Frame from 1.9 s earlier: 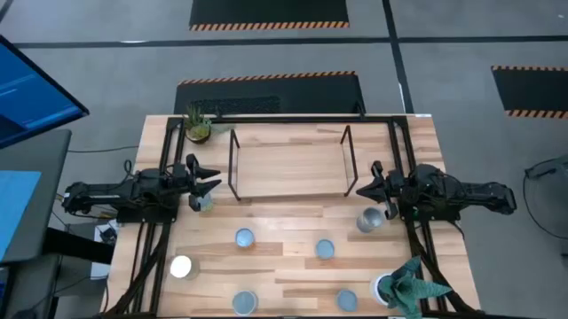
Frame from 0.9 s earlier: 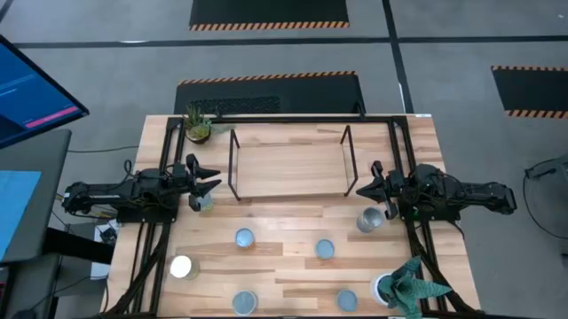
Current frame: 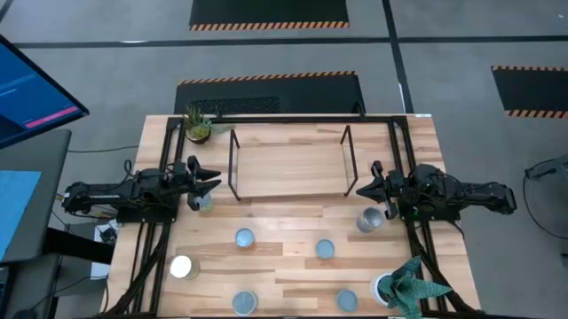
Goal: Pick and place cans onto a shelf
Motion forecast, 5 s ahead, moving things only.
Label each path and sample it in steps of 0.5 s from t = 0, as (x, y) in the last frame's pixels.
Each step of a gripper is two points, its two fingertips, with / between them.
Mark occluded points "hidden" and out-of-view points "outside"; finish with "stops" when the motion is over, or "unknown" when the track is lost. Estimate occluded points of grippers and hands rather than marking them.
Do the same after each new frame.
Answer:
robot's left gripper: (221, 174)/(222, 181) (222, 183)/(222, 189) (221, 177)/(221, 184) (209, 170)/(209, 178) (215, 170)/(214, 180) (231, 175)/(230, 184) (239, 181)/(238, 189) (239, 177)/(239, 185) stops
robot's right gripper: (356, 194)/(356, 192) (357, 193)/(356, 191) (359, 187)/(359, 185) (373, 179)/(373, 177) (378, 178)/(377, 175) (379, 178)/(378, 175) (391, 181)/(390, 179) (362, 191)/(361, 189) (369, 205)/(369, 203) stops

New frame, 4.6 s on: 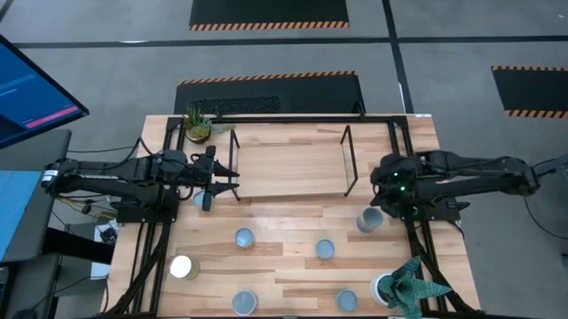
tall can with blue and yellow label: (369, 220) (369, 220) (370, 221) (370, 223) (357, 225) (328, 213) (302, 189) (290, 170) (292, 163) (288, 160) (280, 156)
robot's left gripper: (239, 175)/(239, 184) (239, 175)/(239, 184) (239, 173)/(239, 182) (239, 172)/(239, 181) (239, 172)/(239, 181) (238, 173)/(239, 181) (235, 173)/(236, 181) (209, 163)/(212, 171) (224, 169)/(227, 177) (211, 163)/(215, 170) (205, 166)/(210, 173)
robot's right gripper: (370, 206)/(370, 204) (370, 206)/(370, 205) (369, 209)/(369, 204) (374, 211)/(376, 207) (363, 211)/(363, 211) (334, 203)/(334, 203) (306, 175)/(306, 175) (298, 153)/(298, 153) (298, 152)/(298, 152) (296, 146)/(296, 146) (285, 141)/(285, 141)

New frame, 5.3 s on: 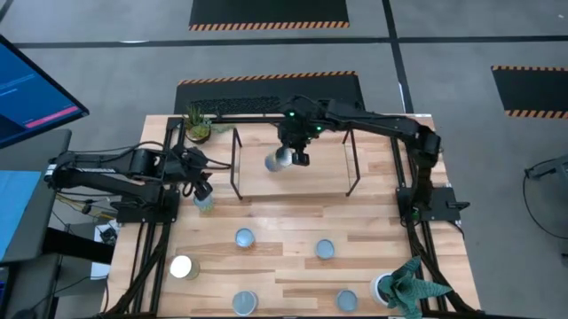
tall can with blue and yellow label: (279, 159) (281, 165) (284, 170) (286, 170) (286, 169) (282, 171) (276, 175) (274, 175) (267, 175) (259, 174) (256, 174)
robot's right gripper: (283, 148)/(283, 147) (284, 155)/(284, 154) (287, 163)/(287, 162) (287, 162)/(287, 159) (296, 151)/(296, 147) (301, 164)/(301, 160) (280, 162)/(280, 157) (295, 172)/(295, 168) (276, 174)/(275, 170) (277, 176)/(277, 172) (263, 174)/(263, 170)

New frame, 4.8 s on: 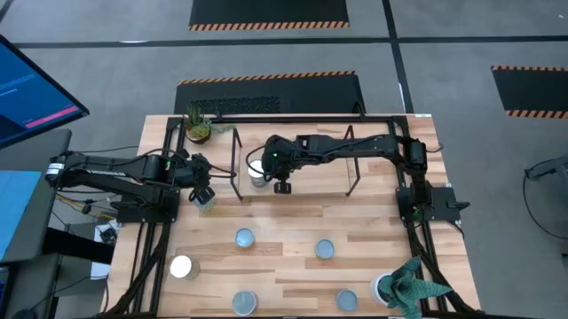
large can with pale green label: (185, 268) (185, 268) (185, 268) (185, 268) (185, 268) (185, 268) (193, 264) (235, 230) (253, 223) stops
short can with orange label: (245, 238) (245, 238) (245, 238) (245, 238) (245, 238) (245, 238) (245, 238) (257, 234) (271, 233) stops
robot's left gripper: (205, 171)/(210, 178) (206, 171)/(210, 178) (204, 180)/(208, 187) (186, 220)/(190, 226) (172, 246)/(174, 253) (154, 259)/(157, 267) (180, 262)/(183, 271) (222, 232)/(225, 240) (237, 225)/(239, 233) (203, 234)/(204, 242) (212, 234)/(213, 242)
robot's right gripper: (267, 174)/(267, 170) (261, 176)/(261, 172) (281, 196)/(280, 191) (304, 205)/(304, 201) (302, 206)/(303, 201) (304, 214)/(304, 209) (306, 224)/(306, 219) (306, 224)/(306, 220) (307, 224)/(307, 219) (274, 211)/(274, 206) (257, 202)/(258, 197)

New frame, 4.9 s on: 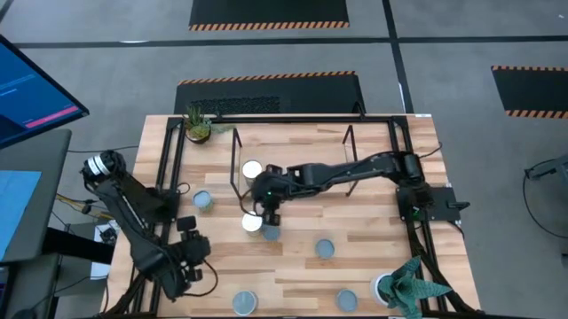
large can with pale green label: (252, 223) (252, 223) (252, 223) (251, 223) (251, 223) (255, 221) hidden hidden (280, 159) (272, 158) (271, 159)
robot's left gripper: (209, 237)/(210, 246) (215, 232)/(217, 241) (218, 237)/(220, 246) stops
robot's right gripper: (258, 202)/(258, 197) (253, 209)/(253, 205) (251, 217)/(252, 207) (251, 218)/(252, 207) (255, 216)/(255, 209) (255, 213)/(255, 212) (259, 199)/(259, 199) (284, 179)/(284, 179) (276, 146)/(276, 145) (270, 144)/(270, 143) (269, 146)/(270, 144)

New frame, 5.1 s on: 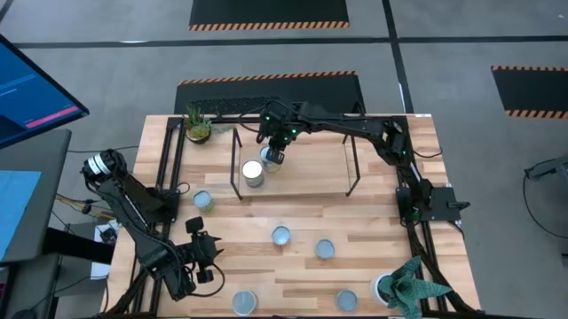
small can with green label: (203, 201) (203, 201) (203, 201) hidden hidden (229, 208) (241, 209) (251, 209) stops
robot's left gripper: (221, 239)/(223, 248) (221, 239)/(223, 248) (207, 205)/(212, 211) (196, 178)/(202, 184) (191, 192)/(197, 197) (210, 203)/(216, 209) (216, 206)/(221, 212) (241, 222)/(245, 229) (208, 274)/(211, 281) (210, 317)/outside outside
robot's right gripper: (269, 147)/(270, 144) (272, 143)/(273, 139) (301, 184)/(302, 179) (328, 244)/(326, 239) (346, 272)/(344, 266) (348, 274)/(346, 268) (348, 274)/(346, 268) (348, 275)/(346, 268) (348, 275)/(346, 268) (346, 273)/(345, 267) (344, 270)/(342, 263)

